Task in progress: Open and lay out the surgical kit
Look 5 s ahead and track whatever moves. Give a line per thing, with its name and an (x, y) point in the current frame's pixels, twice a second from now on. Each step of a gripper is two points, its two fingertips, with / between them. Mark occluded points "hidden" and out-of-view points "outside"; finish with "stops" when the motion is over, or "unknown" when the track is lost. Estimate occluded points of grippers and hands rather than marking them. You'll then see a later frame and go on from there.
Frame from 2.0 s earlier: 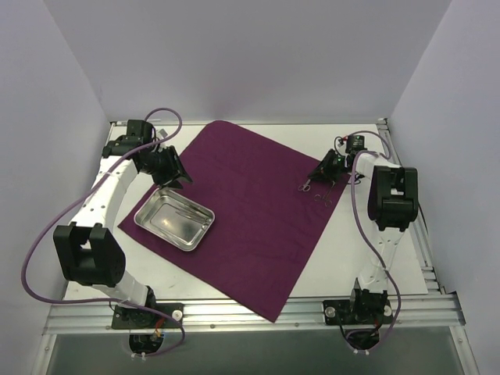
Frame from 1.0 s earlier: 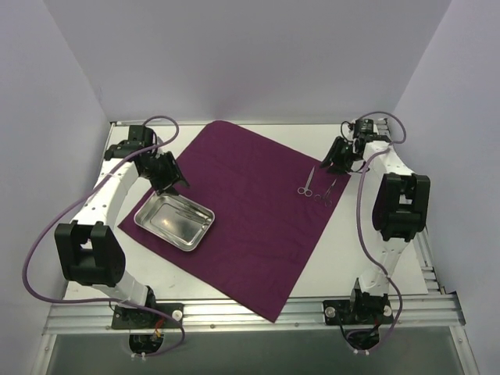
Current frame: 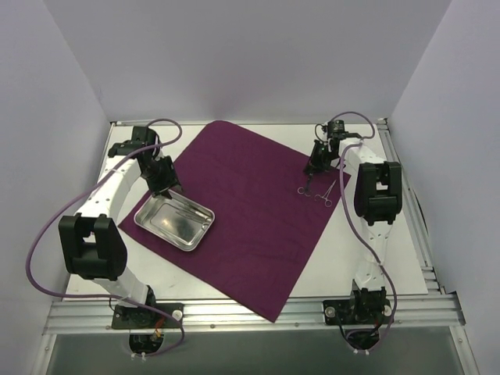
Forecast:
robot's left gripper: (171, 197)/(183, 191) (172, 198)/(184, 192) (173, 197)/(185, 192) (171, 197)/(183, 192) (172, 212)/(184, 205) (179, 220)/(187, 211) (174, 235)/(187, 224) (177, 244)/(189, 236) (178, 229)/(191, 220) (181, 223)/(192, 215) (182, 220)/(193, 212)
robot's right gripper: (304, 171)/(304, 171) (307, 172)/(307, 172) (308, 174)/(308, 174) (308, 175)/(308, 175) (291, 147)/(294, 148) (272, 172)/(275, 173) (271, 172)/(274, 173) (273, 171)/(277, 172) (268, 175)/(271, 175) (270, 172)/(274, 172) (272, 171)/(275, 171)

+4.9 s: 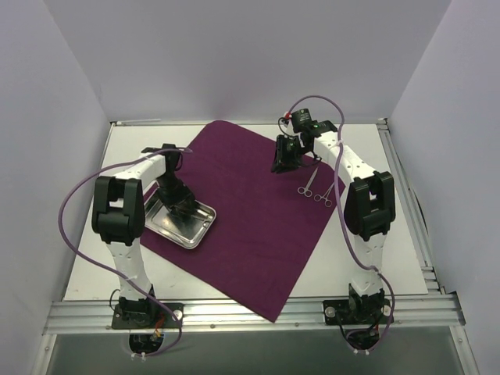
slender steel scissors: (192, 215) (187, 221) (183, 224) (192, 213) (201, 202) (210, 189) (240, 168) (287, 152) (291, 166) (293, 171) (295, 174)
robot's left gripper: (182, 219)/(193, 211) (185, 224)/(188, 222) (179, 218)/(179, 218) (186, 192)/(187, 191) (200, 186)/(201, 185) (202, 186)/(203, 185) (176, 182)/(199, 170) stops
robot's right gripper: (272, 171)/(275, 171) (273, 172)/(276, 173) (268, 174)/(272, 175) (236, 170)/(243, 170) (202, 199)/(208, 198) (204, 199)/(204, 199) (243, 162)/(243, 162) (286, 159)/(286, 159) (289, 169)/(289, 169) (292, 174)/(292, 174) (293, 177)/(293, 177)

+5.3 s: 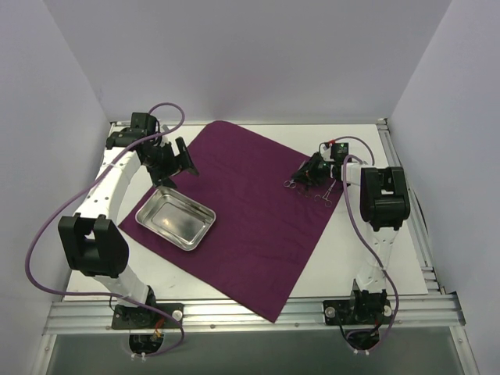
curved-tip steel tweezers: (191, 208) (191, 208) (191, 208) (191, 208) (191, 208) (192, 208) (192, 209) (192, 210) (192, 210) (189, 213) (184, 218)
robot's left gripper: (177, 186)/(198, 173) (175, 189)/(196, 176) (175, 202)/(196, 187) (180, 207)/(185, 202) (192, 207)/(192, 207) (195, 207)/(195, 207) (188, 216)/(188, 216) (181, 203)/(185, 200) (180, 212)/(190, 202) (178, 218)/(191, 207) (179, 217)/(181, 216)
robot's right gripper: (293, 177)/(294, 178) (296, 175)/(300, 179) (296, 153)/(303, 157) (283, 158)/(292, 160) (286, 165)/(294, 167) (287, 167)/(295, 169) (285, 168)/(293, 170) (283, 167)/(292, 169) (286, 167)/(295, 170) stops

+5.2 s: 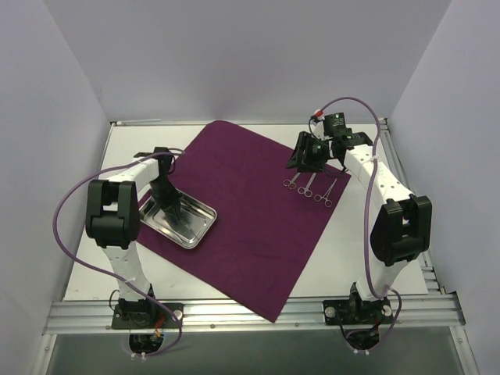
curved-tip steel tweezers: (183, 220) (181, 220) (181, 220) (182, 218) (183, 216) (183, 214) (193, 203) (212, 187) (221, 180) (234, 173) (258, 158)
robot's left gripper: (178, 217)/(178, 217) (171, 212)/(179, 206) (178, 210)/(185, 204) (178, 211)/(188, 203) (183, 208)/(185, 207) (178, 207)/(178, 207) (187, 185)/(187, 185) (213, 168)/(213, 168) (217, 171)/(217, 171) (205, 173)/(215, 166) (180, 180)/(197, 174)
robot's right gripper: (288, 167)/(296, 169) (287, 167)/(296, 169) (287, 167)/(296, 169) (288, 169)/(296, 171) (288, 169)/(296, 172) (287, 169)/(295, 172) (265, 170)/(274, 172) (220, 188)/(225, 187) (220, 188)/(222, 189) (221, 184)/(221, 184) (255, 164)/(255, 164)

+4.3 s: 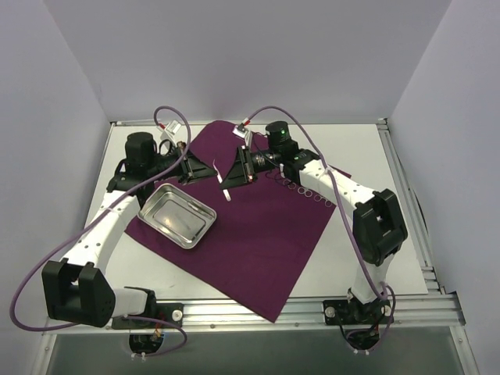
curved-tip steel tweezers: (222, 180) (246, 164) (268, 160) (283, 164) (287, 167) stops
robot's left gripper: (217, 172)/(217, 171) (187, 171)/(201, 163) (179, 183)/(196, 177) (180, 184)/(195, 178) (176, 183)/(191, 177) (177, 184)/(191, 177) (177, 186)/(192, 179) (184, 196)/(188, 193) (191, 212)/(194, 207) (188, 209)/(193, 204) (184, 206)/(188, 201)
robot's right gripper: (220, 188)/(220, 188) (234, 162)/(234, 162) (272, 163)/(272, 163) (282, 170)/(282, 170) (285, 173)/(285, 173) (284, 173)/(285, 174) (281, 171)/(285, 173) (276, 148)/(286, 153) (293, 144)/(303, 148) (301, 151)/(311, 155) (303, 151)/(314, 155)

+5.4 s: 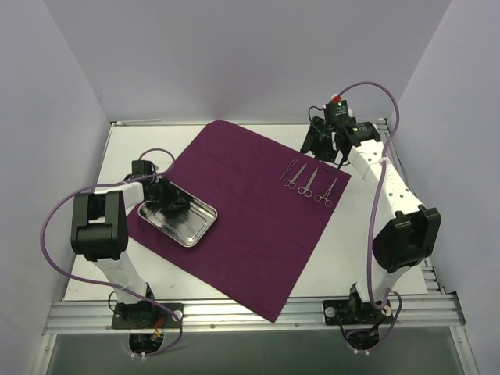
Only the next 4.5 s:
flat slim steel instrument: (196, 206) (195, 207) (193, 208) (193, 208) (193, 208) (192, 209) (187, 210) (193, 198) (205, 193) (209, 196)
robot's left gripper: (186, 204)/(189, 201) (182, 205)/(182, 205) (172, 209)/(179, 203) (174, 214)/(183, 205) (180, 206)/(187, 199) (187, 204)/(188, 203) (181, 201)/(181, 201) (191, 182)/(191, 182) (203, 179)/(203, 179) (207, 182)/(207, 182)
robot's right gripper: (303, 151)/(313, 156) (301, 154)/(312, 158) (299, 156)/(309, 161) (298, 156)/(309, 161) (299, 157)/(310, 161) (298, 157)/(309, 161) (297, 157)/(307, 162) (248, 183)/(256, 184) (220, 197)/(225, 195) (213, 202)/(217, 201)

